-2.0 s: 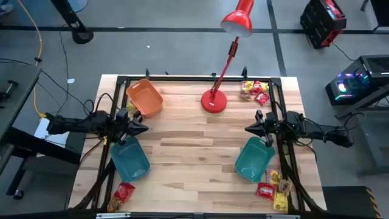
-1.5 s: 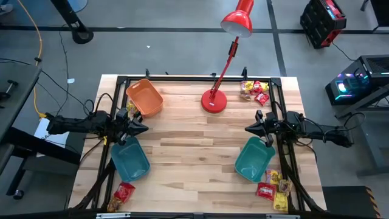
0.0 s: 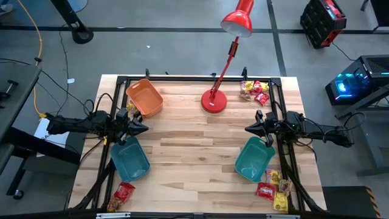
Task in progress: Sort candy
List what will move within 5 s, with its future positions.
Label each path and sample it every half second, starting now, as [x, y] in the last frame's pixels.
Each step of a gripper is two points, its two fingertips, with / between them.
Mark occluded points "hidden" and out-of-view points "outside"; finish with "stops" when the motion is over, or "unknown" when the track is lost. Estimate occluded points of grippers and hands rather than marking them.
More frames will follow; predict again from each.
blue plastic bin: [130, 159] [130, 159] [130, 159] [130, 159] [130, 159] [130, 159] [131, 155] [144, 149] [180, 138] [187, 136] [187, 136]
robot's left gripper: [148, 129]/[148, 129] [148, 129]/[148, 129] [146, 109]/[146, 109] [149, 111]/[149, 111] [149, 112]/[149, 112] [144, 150]/[144, 150] [140, 153]/[140, 153] [165, 149]/[165, 149] [202, 136]/[202, 136] [160, 103]/[160, 103] [157, 106]/[157, 106]

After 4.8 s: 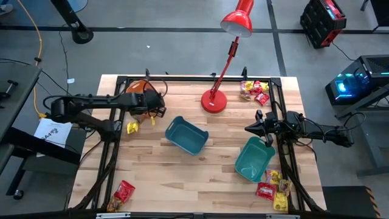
orange plastic bin: [145, 97] [156, 105] [161, 108] stops
small yellow candy packet: [132, 127] [132, 128] [132, 128] [131, 129] hidden hidden [156, 112] stops
robot's left gripper: [152, 104]/[152, 104] [173, 113]/[173, 113] [150, 115]/[150, 115] [132, 128]/[137, 131] [130, 128]/[135, 131] [147, 117]/[148, 117] [148, 105]/[151, 106] [134, 100]/[141, 104] [127, 108]/[133, 113] [128, 107]/[134, 111] [134, 105]/[137, 106]

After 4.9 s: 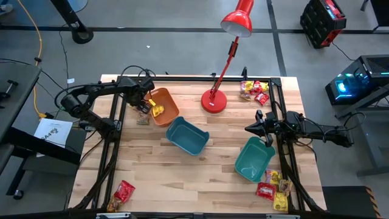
yellow candy packet: [134, 108] [140, 108] [144, 111] [145, 116] [147, 116] [149, 115] [153, 114] [158, 114] [163, 114] stops
robot's left gripper: [133, 104]/[138, 107] [138, 96]/[138, 96] [148, 110]/[150, 111] [148, 111]/[152, 114] [141, 113]/[146, 116] [146, 116]/[149, 119] [147, 109]/[147, 109] [155, 105]/[156, 105] [140, 114]/[146, 117] [139, 121]/[145, 123] [149, 114]/[149, 114]

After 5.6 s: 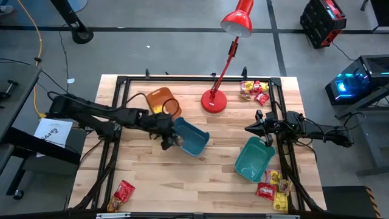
brown candy packet: [177, 141] [181, 139] [185, 138] [186, 137] [186, 137] [186, 137] hidden hidden [186, 137] stops
red candy packet: [124, 191] [124, 191] [124, 191] [124, 191] [153, 166] [199, 150] [235, 156] [248, 164] [251, 167] stops
robot's left gripper: [176, 132]/[177, 136] [149, 152]/[153, 158] [118, 182]/[125, 187] [124, 187]/[127, 189] [147, 169]/[147, 169] [202, 137]/[202, 137] [240, 156]/[240, 156] [244, 158]/[244, 161] [207, 136]/[207, 144] [137, 165]/[140, 172] [120, 195]/[122, 203]

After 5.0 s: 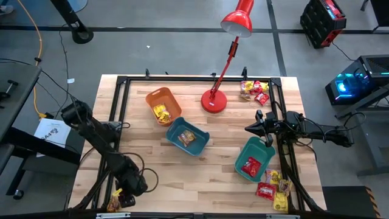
orange plastic bin: [163, 106] [163, 106] [163, 106] [163, 106] [163, 106] [163, 106] [163, 106] [163, 106] [163, 106] [156, 117] [151, 127]
yellow candy packet: [163, 116] [163, 116] [163, 116] [163, 116] hidden hidden [163, 116] [163, 116] [163, 116] [157, 126] [152, 137]
orange-brown candy packet: [114, 204] [114, 204] [120, 199] [169, 152] [185, 138] [188, 135] stops
robot's left gripper: [120, 195]/[122, 203] [117, 201]/[119, 209] [117, 198]/[117, 199] [164, 152]/[164, 152] [189, 131]/[190, 133] [187, 117]/[186, 123] [151, 95]/[149, 100] [156, 116]/[159, 119] [163, 115]/[163, 116] [162, 134]/[162, 134] [148, 153]/[148, 153]
robot's right gripper: [246, 129]/[246, 129] [246, 129]/[246, 129] [246, 129]/[246, 129] [246, 129]/[246, 129] [246, 129]/[246, 129] [246, 129]/[246, 129] [260, 99]/[260, 99] [216, 125]/[216, 125] [195, 120]/[195, 120] [202, 118]/[202, 118] [210, 139]/[210, 139]

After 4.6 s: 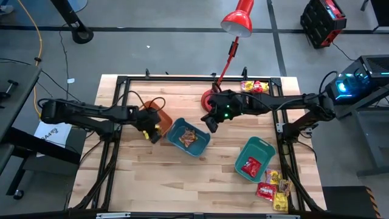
blue plastic bin: [188, 137] [190, 139] [189, 139] [180, 130] [173, 122] stops
orange plastic bin: [154, 120] [150, 129] [148, 133] [145, 134] stops
green plastic bin: [255, 159] [255, 159] [255, 159] [255, 159] [255, 159] [255, 159] [253, 157] [244, 151] [235, 144] [227, 139] [227, 139]
yellow candy packet: [155, 128] [152, 139] [149, 143] [145, 144] [143, 145] hidden [143, 145] stops
brown candy packet: [187, 139] [189, 140] [188, 141] [180, 133] [174, 125] stops
red candy packet: [251, 167] [251, 167] [251, 167] [251, 167] [251, 167] [251, 167] [250, 165] [242, 159] [235, 153] [229, 148] [229, 148]
orange-brown candy packet: [189, 136] [191, 138] [190, 138] [183, 130] [176, 122] stops
robot's left gripper: [160, 138]/[160, 138] [146, 157]/[146, 157] [141, 176]/[141, 176] [139, 183]/[139, 183] [146, 176]/[146, 176] [167, 151]/[167, 151] [176, 136]/[176, 136] [175, 134]/[175, 134] [176, 128]/[176, 128] [178, 124]/[178, 124] [178, 127]/[178, 127]
robot's right gripper: [202, 120]/[202, 120] [211, 144]/[211, 144] [214, 154]/[214, 154] [190, 148]/[190, 148] [184, 141]/[184, 141] [241, 152]/[241, 152] [244, 148]/[244, 148] [209, 126]/[209, 126] [233, 151]/[233, 151] [262, 189]/[263, 188] [260, 192]/[267, 186]

